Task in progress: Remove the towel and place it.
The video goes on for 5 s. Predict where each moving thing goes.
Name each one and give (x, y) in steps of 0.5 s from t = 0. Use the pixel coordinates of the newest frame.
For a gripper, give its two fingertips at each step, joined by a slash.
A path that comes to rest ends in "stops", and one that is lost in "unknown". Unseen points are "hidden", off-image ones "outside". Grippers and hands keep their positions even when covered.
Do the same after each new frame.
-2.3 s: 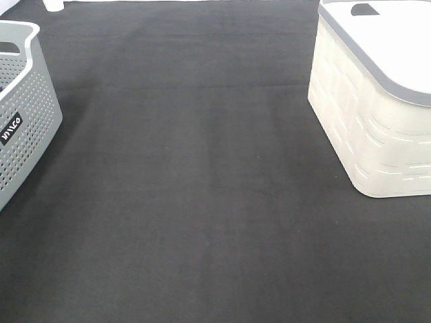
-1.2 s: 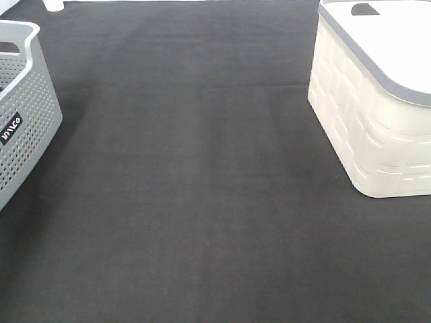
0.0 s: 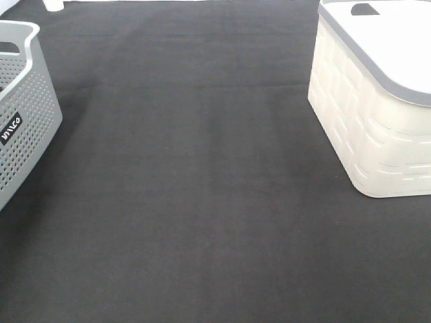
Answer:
grey-purple towel: hidden hidden hidden hidden hidden hidden hidden hidden hidden (53, 43) (124, 56)
right gripper: outside outside outside outside outside outside outside outside outside (402, 108)/(403, 121) (353, 63)/(355, 74)

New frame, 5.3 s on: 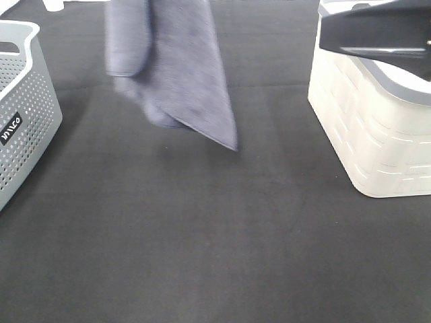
grey-purple towel: (171, 65) (190, 62) (201, 59) (232, 74) (220, 73) (220, 72) (217, 70) (212, 76) (212, 82) (215, 87) (230, 100)
right gripper: (321, 32)/(323, 43) (258, 39)/(262, 50) (197, 39)/(201, 49) (176, 37)/(181, 47) (185, 57)/(192, 66) (191, 44)/(201, 52) (184, 51)/(197, 61) (176, 72)/(186, 81) (185, 87)/(193, 96) (210, 96)/(217, 106) (255, 110)/(262, 120)

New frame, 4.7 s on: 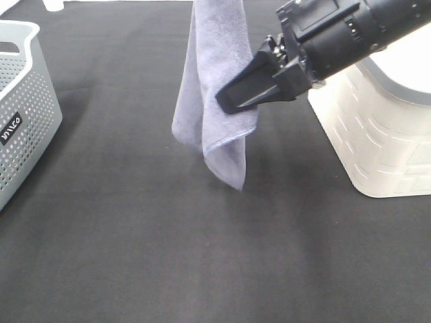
grey-purple towel: (215, 89) (228, 95) (220, 76) (208, 51) (189, 69) (172, 46) (176, 61) (179, 85) (182, 109) (185, 128) (184, 73)
left gripper: outside outside outside outside outside outside (119, 31)/(123, 32) (108, 68)/(113, 70) (97, 111)/(101, 113) (86, 144)/(91, 146) (96, 55)/(101, 57)
right gripper: (218, 99)/(225, 110) (271, 93)/(277, 102) (298, 62)/(304, 70) outside (283, 8)/(288, 10) (250, 2)/(254, 4) (235, 49)/(239, 53) (241, 88)/(246, 91) (251, 124)/(256, 127) (260, 151)/(265, 154) (264, 53)/(269, 56)

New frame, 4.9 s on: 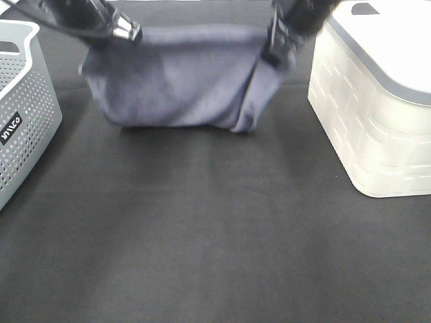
grey-purple towel: (185, 77) (178, 50) (187, 44) (191, 52) (192, 86) (195, 116) (194, 136) (189, 148) (189, 159) (189, 168) (189, 168)
left gripper: (96, 55)/(101, 57) outside outside outside outside (109, 124)/(113, 126) (94, 178)/(99, 180) (80, 200)/(87, 204) (72, 202)/(85, 211) (64, 210)/(83, 223) (58, 204)/(81, 216)
right gripper: (266, 60)/(271, 63) (252, 8)/(257, 10) (257, 6)/(262, 7) outside outside (278, 132)/(284, 135) (278, 160)/(284, 163) (277, 167)/(287, 168) (275, 173)/(294, 170) (274, 172)/(301, 166) (274, 177)/(305, 173)

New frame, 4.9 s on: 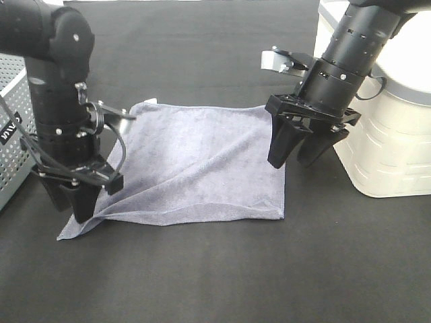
grey-purple towel: (189, 168) (189, 168) (189, 168) (189, 168) (189, 169) (189, 170) (189, 170) (190, 174) (190, 175) stops
left gripper: (60, 209)/(82, 221) (52, 190)/(76, 201) (27, 154)/(53, 167) (11, 136)/(38, 148) (7, 133)/(34, 145) (9, 134)/(36, 146) (9, 135)/(36, 146) (13, 136)/(40, 148) (15, 137)/(43, 149) (17, 138)/(46, 150) (19, 139)/(47, 150)
right gripper: (275, 166)/(304, 165) (272, 206)/(305, 195) (251, 189)/(285, 183) (244, 196)/(277, 189) (247, 218)/(274, 209) (261, 223)/(271, 218) (266, 223)/(273, 219) (272, 237)/(282, 230) (266, 238)/(281, 230) (259, 237)/(277, 226) (266, 255)/(286, 244)

